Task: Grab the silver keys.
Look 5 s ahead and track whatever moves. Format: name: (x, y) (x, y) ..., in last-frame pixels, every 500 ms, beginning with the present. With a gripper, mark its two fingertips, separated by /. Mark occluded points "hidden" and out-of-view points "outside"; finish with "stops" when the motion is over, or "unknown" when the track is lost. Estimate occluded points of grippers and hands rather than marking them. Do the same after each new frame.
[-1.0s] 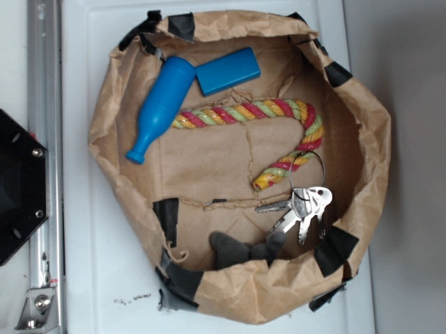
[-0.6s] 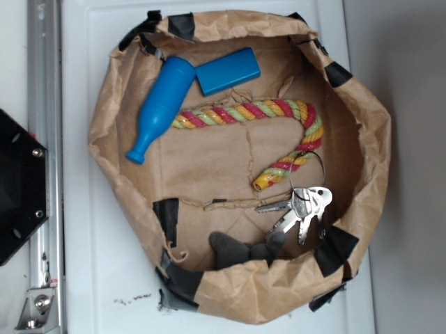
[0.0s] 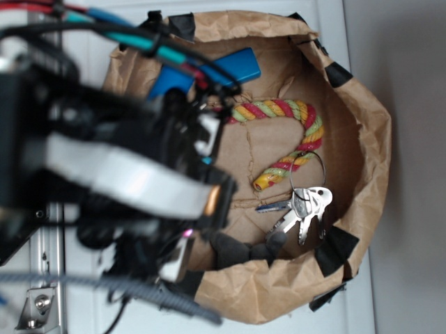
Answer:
robot's right gripper: (199, 143)/(181, 231) (215, 134)/(194, 219) (237, 125)/(191, 192) (255, 113)/(199, 166) (276, 162)/(221, 205) (288, 163)/(236, 202) (293, 161)/(241, 199) (303, 159)/(255, 198) (302, 141)/(256, 180) stops

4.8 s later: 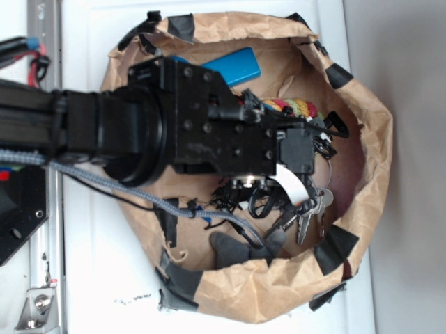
silver keys on ring: (303, 205) (304, 205) (305, 205) (306, 205) (307, 205) (310, 205) (314, 204) (317, 204) (317, 204) hidden hidden
multicolored twisted rope: (265, 130) (266, 130) (267, 130) (269, 128) (271, 127) (273, 125) (275, 123) (276, 121) (273, 122) (268, 125) (268, 125)
gray plush toy: (244, 252) (240, 251) (237, 250) (237, 249) (240, 246) (241, 245) (242, 245) (242, 245) (240, 244) (236, 244) (236, 244)
robot's right gripper: (304, 139)/(259, 179) (311, 157)/(267, 198) (305, 163)/(259, 202) (323, 145)/(279, 185) (332, 145)/(289, 185) (328, 147)/(293, 182) (324, 155)/(302, 177) (315, 163)/(304, 174) (304, 163)/(293, 173) (237, 113)/(224, 127) (231, 96)/(222, 114)

